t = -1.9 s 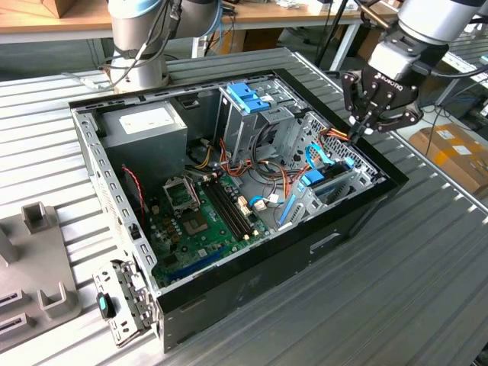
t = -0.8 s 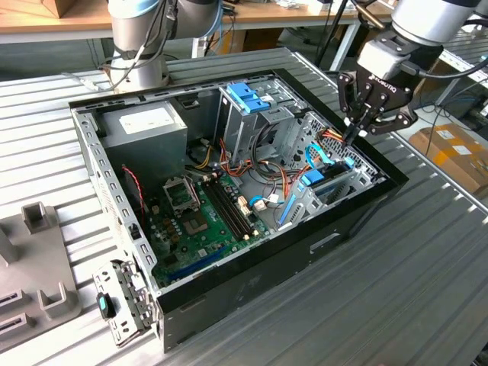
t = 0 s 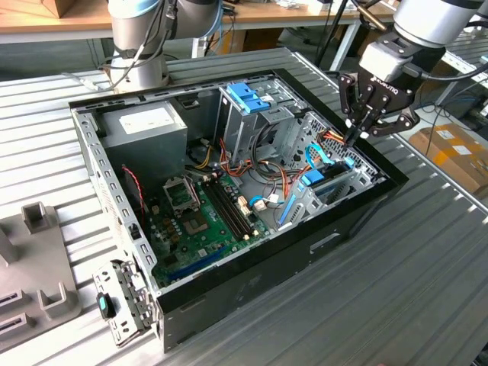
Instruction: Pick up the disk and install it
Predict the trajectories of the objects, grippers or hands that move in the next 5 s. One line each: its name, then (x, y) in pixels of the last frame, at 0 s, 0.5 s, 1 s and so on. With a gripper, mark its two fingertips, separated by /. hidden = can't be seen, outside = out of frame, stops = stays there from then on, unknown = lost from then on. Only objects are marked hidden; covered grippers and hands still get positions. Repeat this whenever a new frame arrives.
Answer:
black SATA power connector: (346, 146) (346, 146) (346, 146) (345, 146) (344, 147) (343, 148) (342, 149) (340, 150) (339, 151) stops
gripper: (350, 139)/(353, 142) (350, 139)/(353, 142) (349, 139)/(352, 142) (349, 140)/(352, 142) (349, 141)/(351, 144) (348, 142)/(351, 145) (348, 142)/(350, 145) (346, 143)/(348, 146) (345, 144)/(348, 146) (345, 146)/(347, 149) (343, 149)/(346, 152)

